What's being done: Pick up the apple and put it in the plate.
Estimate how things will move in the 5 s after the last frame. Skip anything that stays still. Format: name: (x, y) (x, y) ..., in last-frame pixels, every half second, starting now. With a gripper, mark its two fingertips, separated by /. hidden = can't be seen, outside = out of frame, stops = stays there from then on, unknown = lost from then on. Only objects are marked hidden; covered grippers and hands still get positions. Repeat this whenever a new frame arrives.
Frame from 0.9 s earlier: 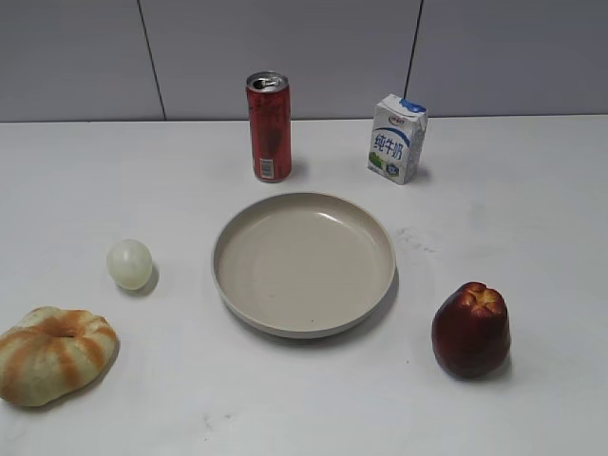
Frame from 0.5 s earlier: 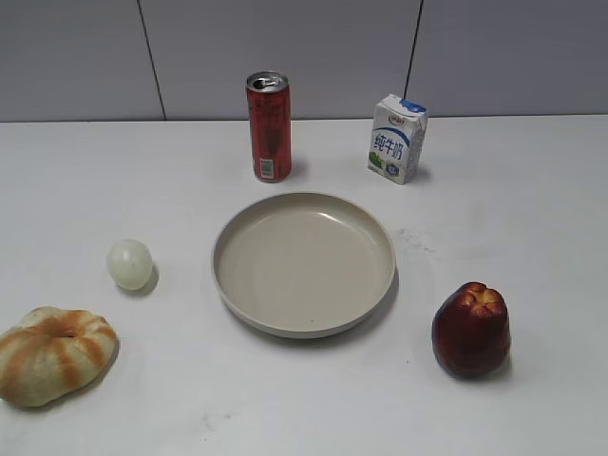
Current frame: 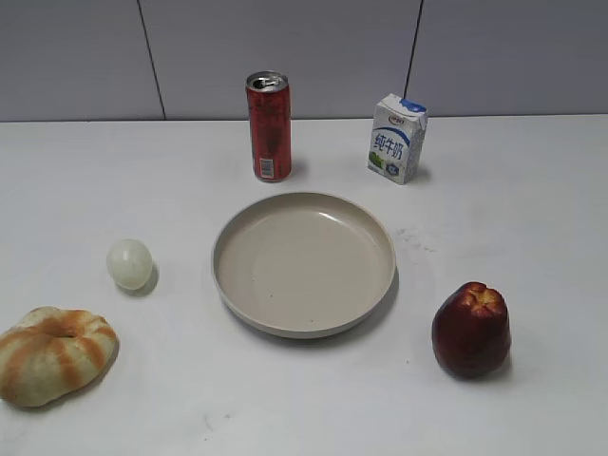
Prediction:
dark red apple: (471, 330) (471, 330) (471, 330) (471, 330) (471, 330) (471, 330) (470, 330) (469, 319) (403, 278) (327, 234) (313, 249)
black robot gripper: outside outside outside (535, 234)/(584, 217) (424, 261)/(492, 242) (432, 291)/(498, 273) (440, 321)/(503, 304) (443, 315)/(503, 300) (377, 276)/(434, 259) (302, 234)/(355, 213) (288, 249)/(340, 228)

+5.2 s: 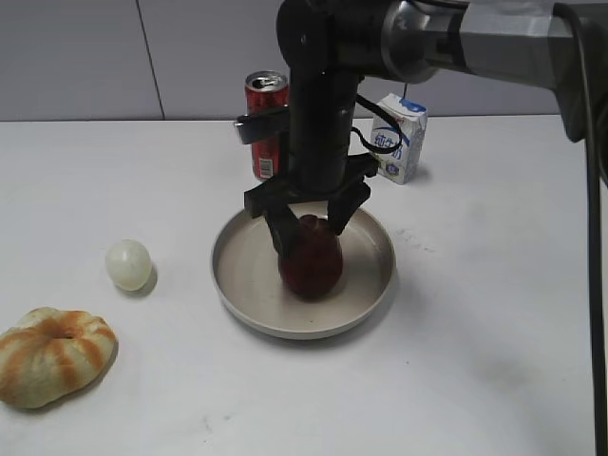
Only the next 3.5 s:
black robot gripper: (286, 256)/(337, 235) (282, 169)/(339, 152) (396, 128)/(458, 119) (522, 103)/(589, 100) outside outside outside outside

